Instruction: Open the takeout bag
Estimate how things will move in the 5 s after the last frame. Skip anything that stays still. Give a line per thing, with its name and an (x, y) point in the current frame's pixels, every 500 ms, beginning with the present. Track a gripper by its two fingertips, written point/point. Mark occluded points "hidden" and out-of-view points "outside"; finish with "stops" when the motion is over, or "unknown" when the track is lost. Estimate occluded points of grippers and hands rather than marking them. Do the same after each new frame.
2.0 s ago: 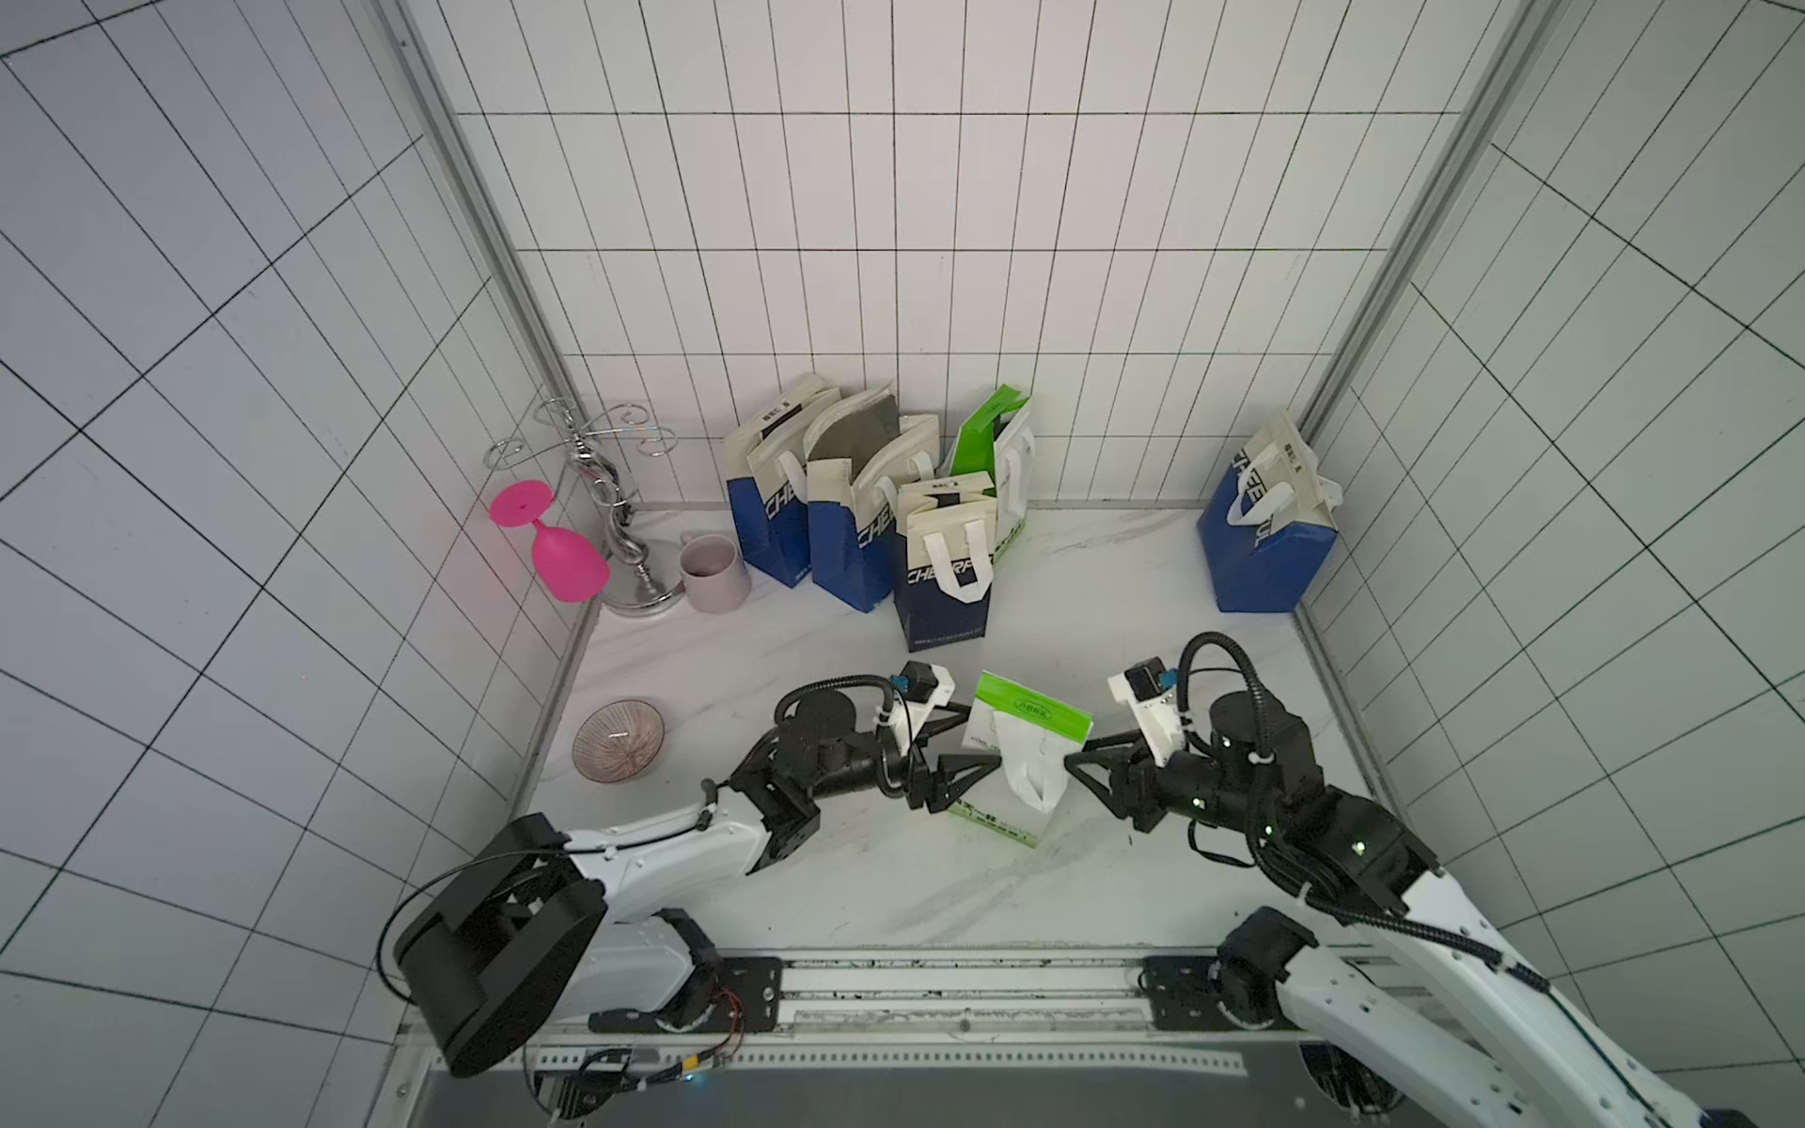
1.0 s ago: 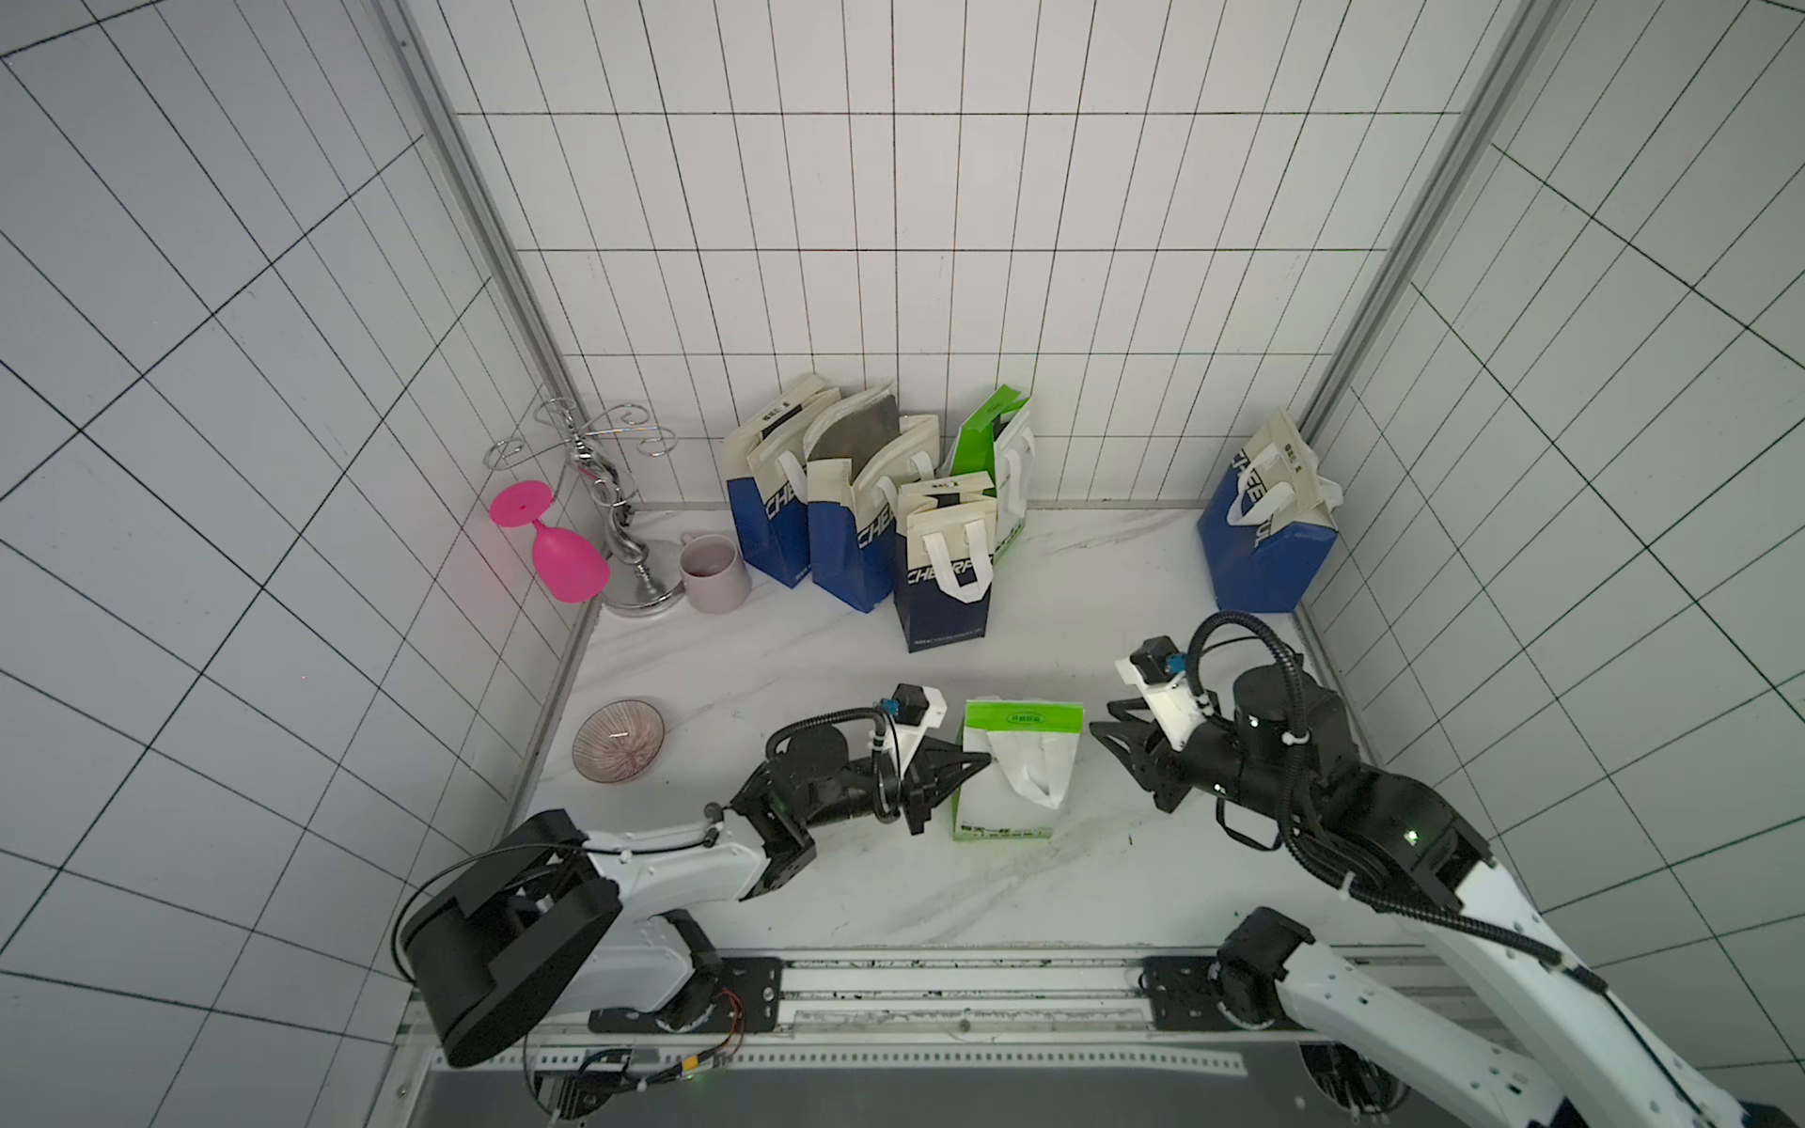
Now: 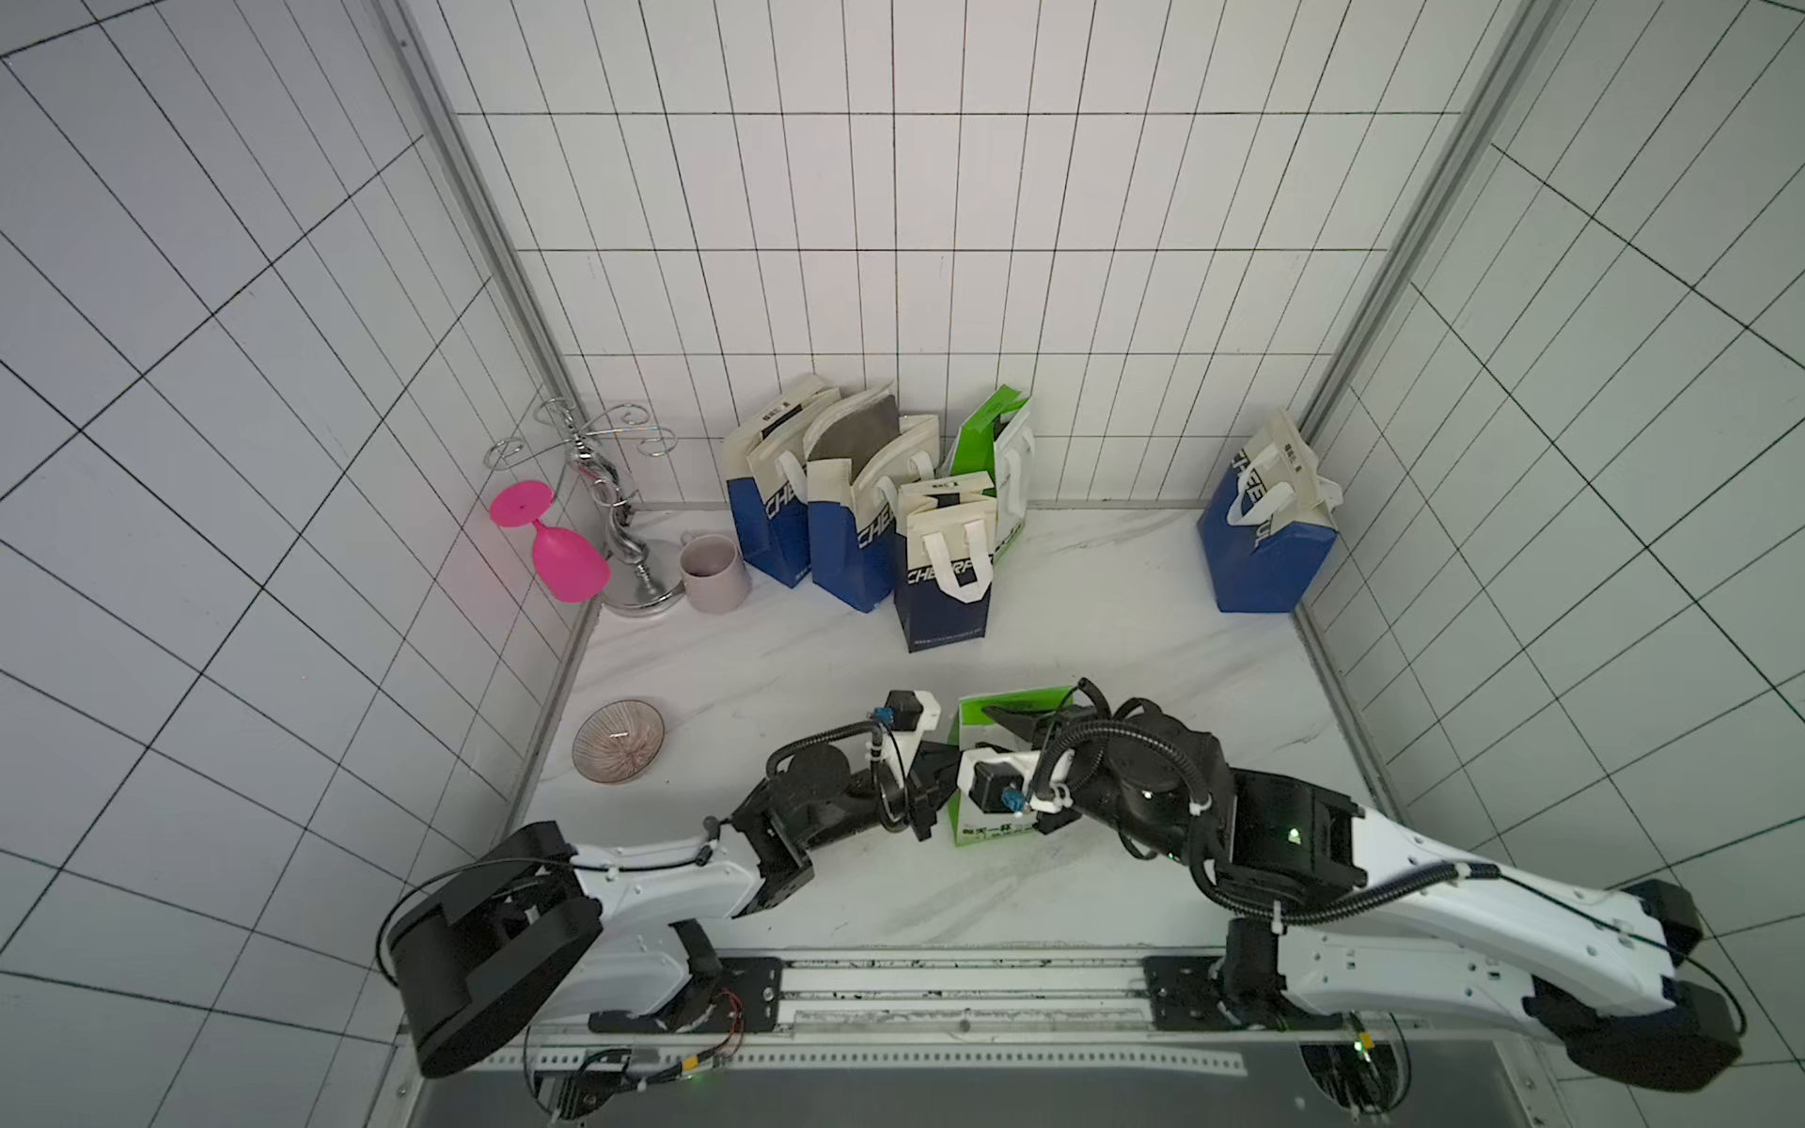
robot's right gripper: (979, 743)/(986, 711) (970, 744)/(976, 710) (965, 729)/(972, 697) (965, 708)/(970, 691) (971, 698)/(971, 698) (1001, 667)/(1001, 667) (1008, 665)/(1009, 665) (1003, 668)/(1003, 668) (1009, 667)/(1010, 667) (1021, 679)/(1028, 654) (1062, 737)/(1076, 697)

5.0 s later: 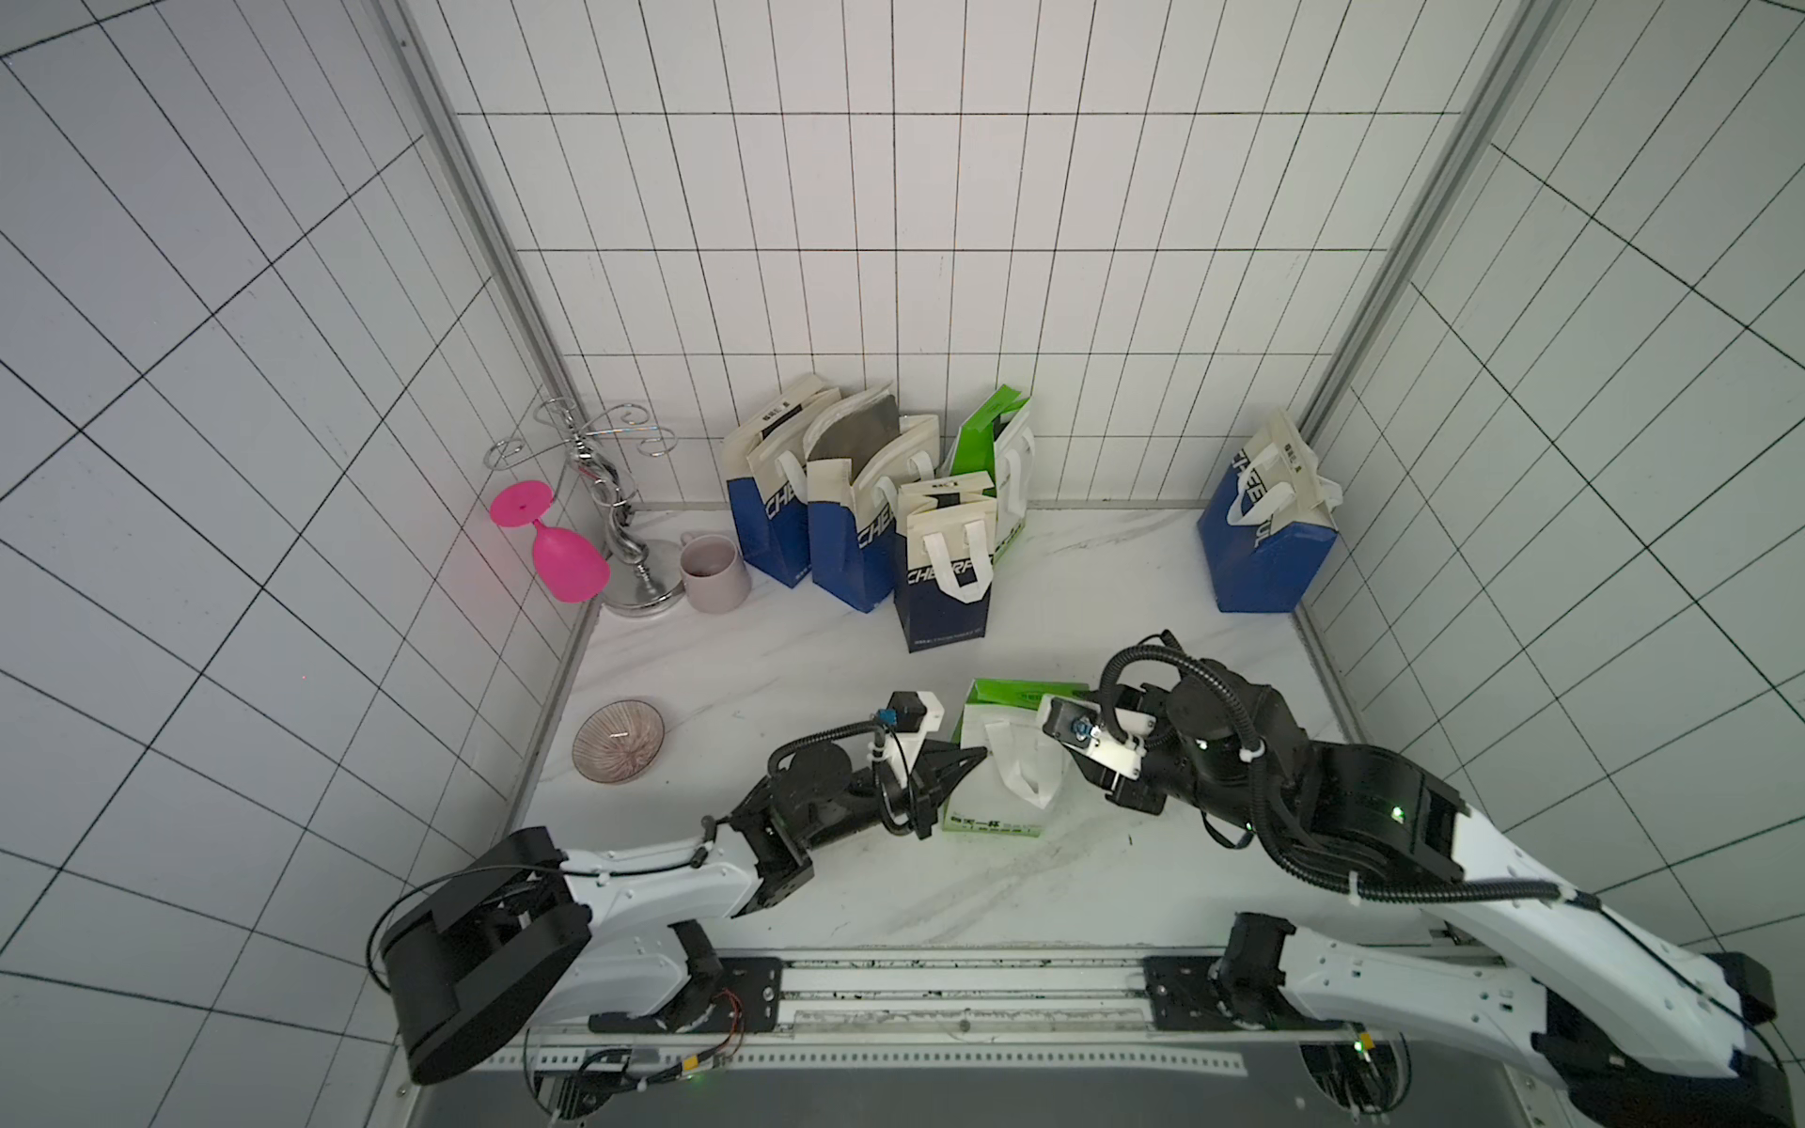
green and white takeout bag: (1010, 756) (1007, 756) (1007, 756) (1007, 754) (1009, 747) (1013, 751) (997, 739) (934, 691) (811, 620) (746, 587) (736, 580)
robot's left gripper: (983, 750)/(984, 752) (983, 750)/(984, 752) (983, 749)/(984, 750) (983, 749)/(984, 750) (982, 747)/(987, 755) (996, 716)/(1014, 743) (1004, 721)/(1005, 723) (911, 646)/(912, 647) (768, 575)/(770, 575) (706, 557)/(708, 557) (715, 571)/(767, 569)
robot's right gripper: (1062, 737)/(1076, 697) (1036, 717)/(1051, 679) (1027, 699)/(1041, 666) (1028, 680)/(1042, 649) (1019, 654)/(1034, 626) (1056, 641)/(1080, 608) (1137, 662)/(1167, 630) (1142, 680)/(1172, 648) (1130, 689)/(1158, 657) (1116, 708)/(1141, 677) (1099, 693)/(1125, 664)

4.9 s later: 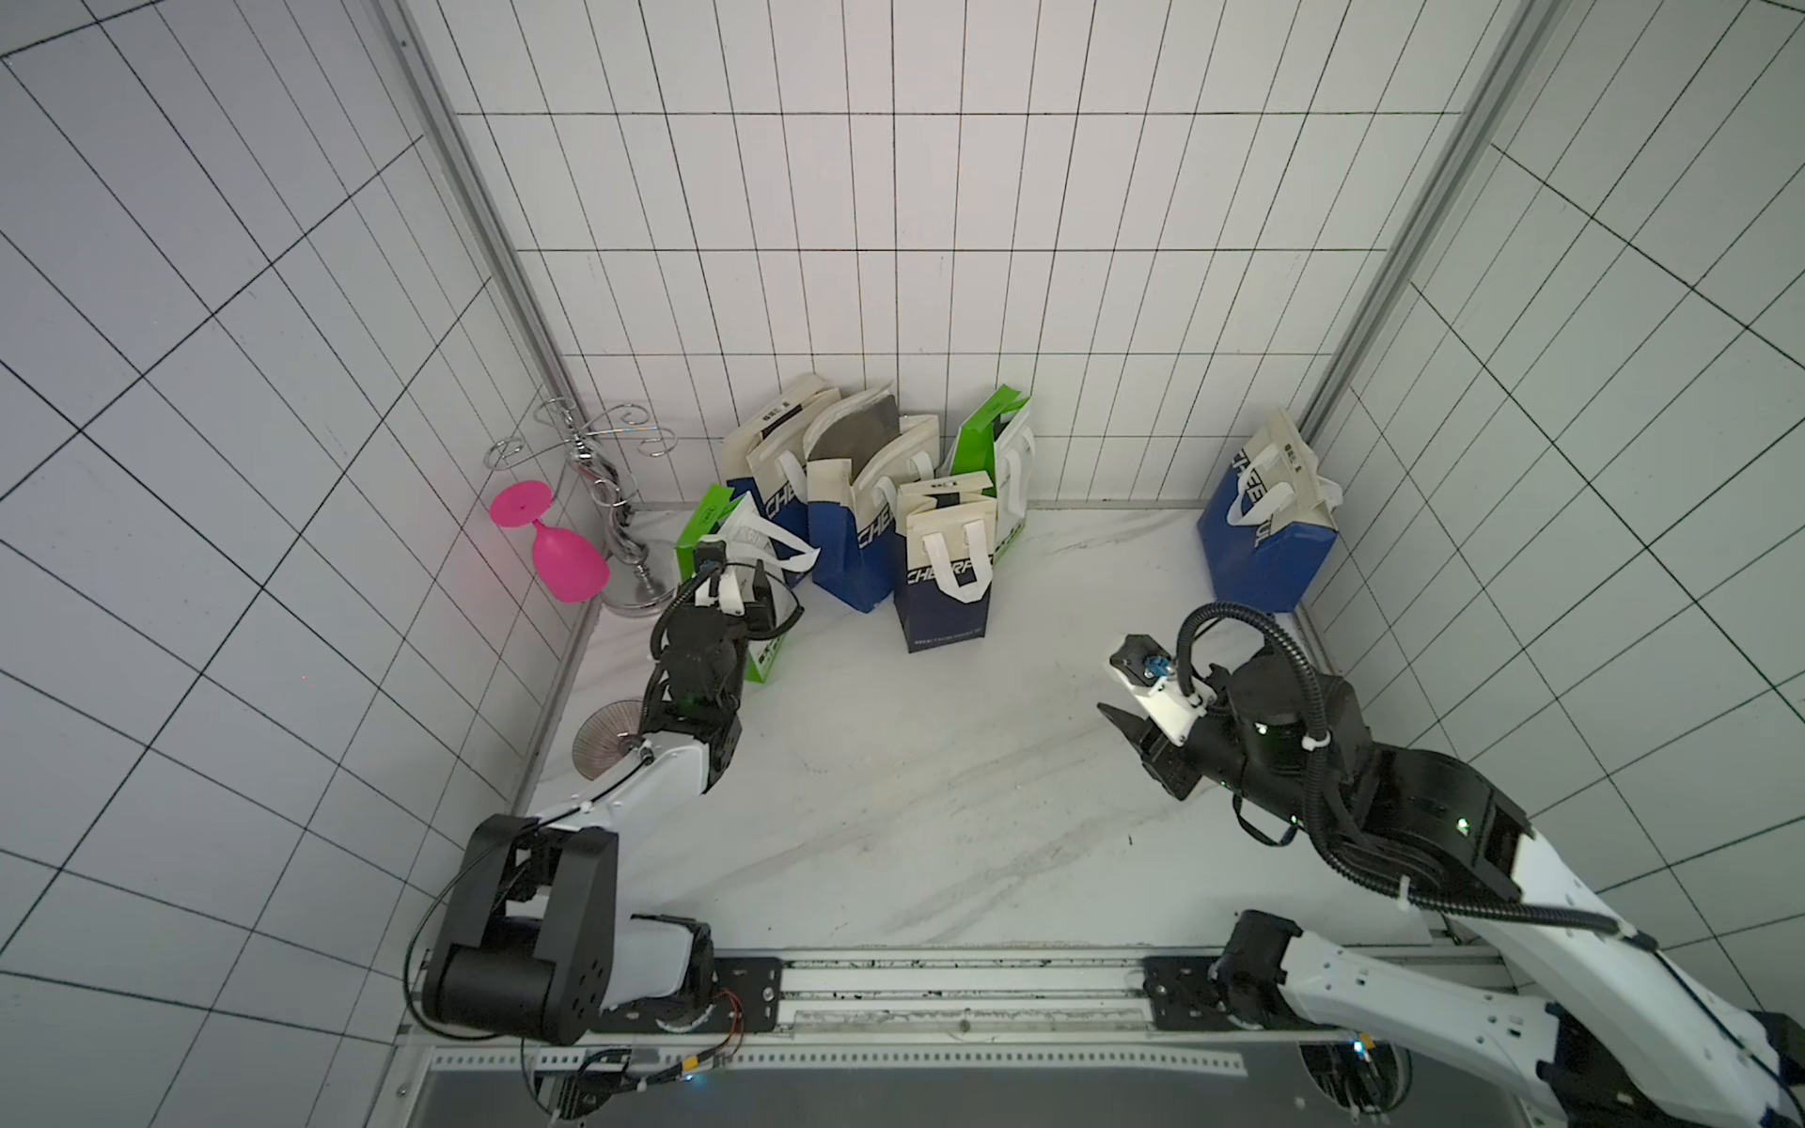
blue and cream takeout bag: (1266, 525) (1266, 525) (1266, 525) (1266, 525) (1260, 518) (1258, 516) (1258, 516) (1258, 516) (1240, 541) (1165, 620) (1082, 694)
robot's left gripper: (712, 564)/(759, 563) (747, 640)/(798, 636) (754, 667)/(806, 682) (755, 678)/(807, 695) (764, 682)/(815, 704) (764, 683)/(815, 704) (767, 684)/(817, 706) (767, 684)/(817, 706) (768, 684)/(817, 706) (772, 684)/(821, 706) (812, 697)/(852, 713)
robot's right gripper: (1102, 705)/(1126, 674) (1092, 596)/(1124, 586) (1233, 554)/(1264, 570) (1262, 560)/(1295, 578) (1259, 512)/(1288, 529) (1267, 488)/(1296, 507) (1242, 511)/(1268, 528) (1257, 500)/(1258, 500) (1250, 497)/(1250, 497) (1164, 588)/(1164, 588) (1077, 702)/(1078, 702)

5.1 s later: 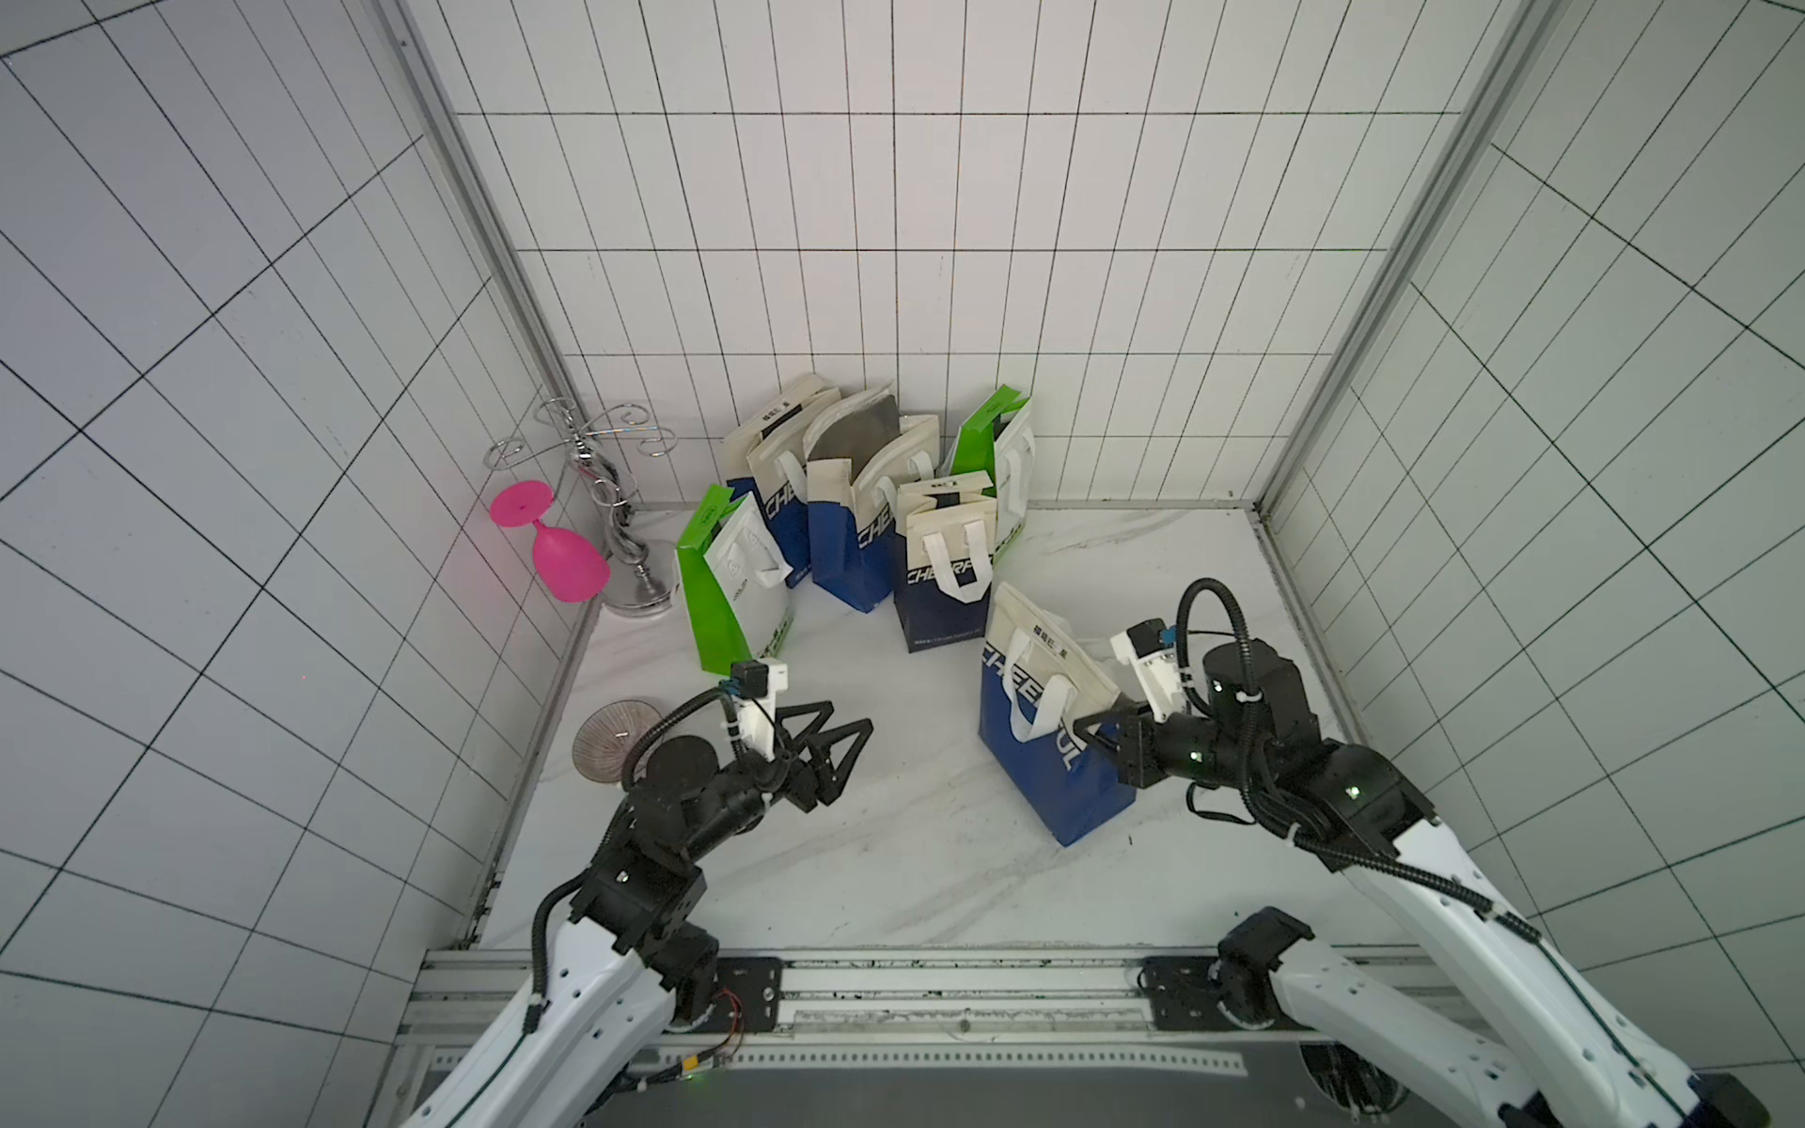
blue and cream takeout bag: (1060, 713) (1052, 713) (1060, 713) (1060, 716) (1045, 710) (1023, 699) stops
robot's left gripper: (832, 706)/(870, 724) (911, 698)/(952, 732) (968, 642)/(1000, 684) (996, 690)/(1004, 708) (981, 702)/(982, 703) (962, 699)/(963, 700) stops
robot's right gripper: (1074, 727)/(1074, 727) (1110, 739)/(1127, 734) (1123, 720)/(1144, 717) (1122, 719)/(1143, 715) (1121, 731)/(1137, 718) (994, 719)/(1004, 691) (959, 673)/(969, 646) (956, 678)/(963, 654) (956, 654)/(963, 632) (957, 642)/(960, 633) (967, 637)/(967, 637)

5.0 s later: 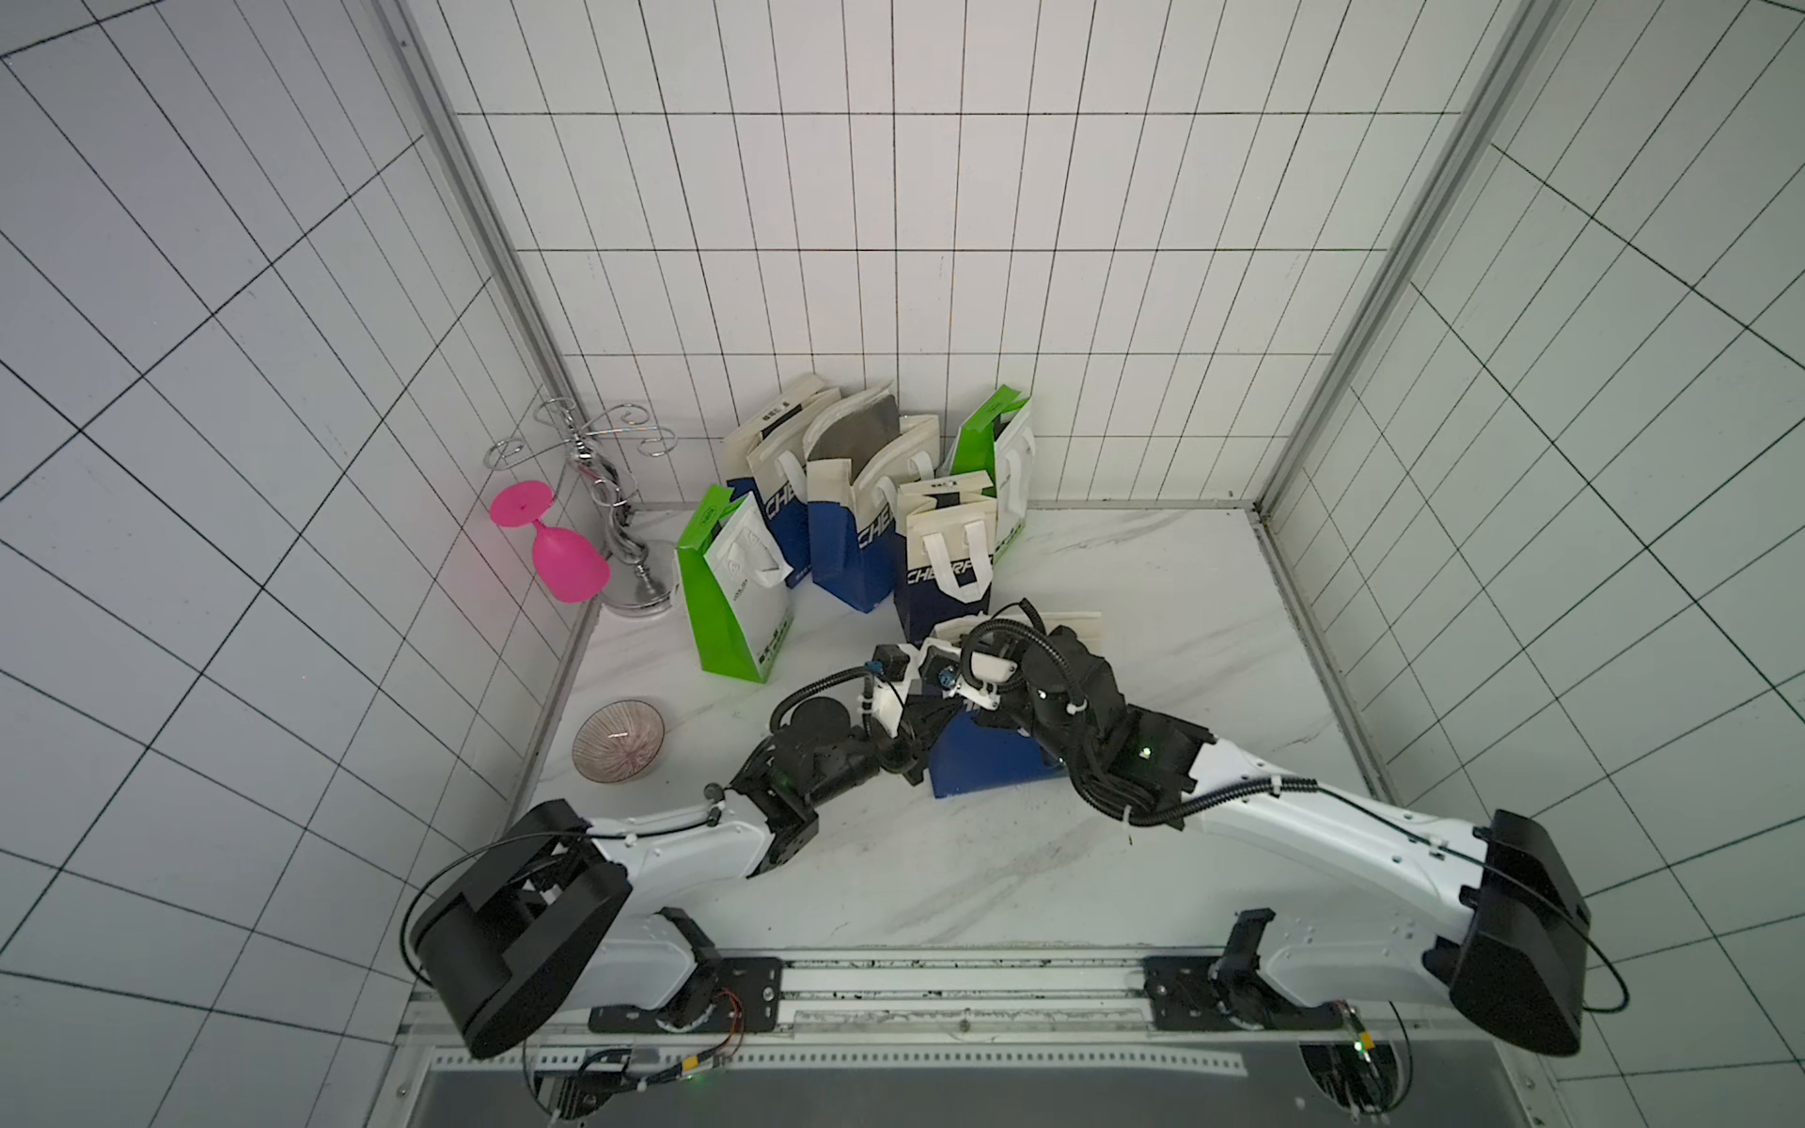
robot's right gripper: (967, 637)/(967, 637) (978, 631)/(979, 631) (985, 626)/(985, 626) (991, 611)/(991, 611) (1001, 599)/(1002, 599) (1005, 608)/(1006, 607) (994, 630)/(1003, 615) (1000, 636)/(1003, 632) (1009, 636)/(1009, 636) stops

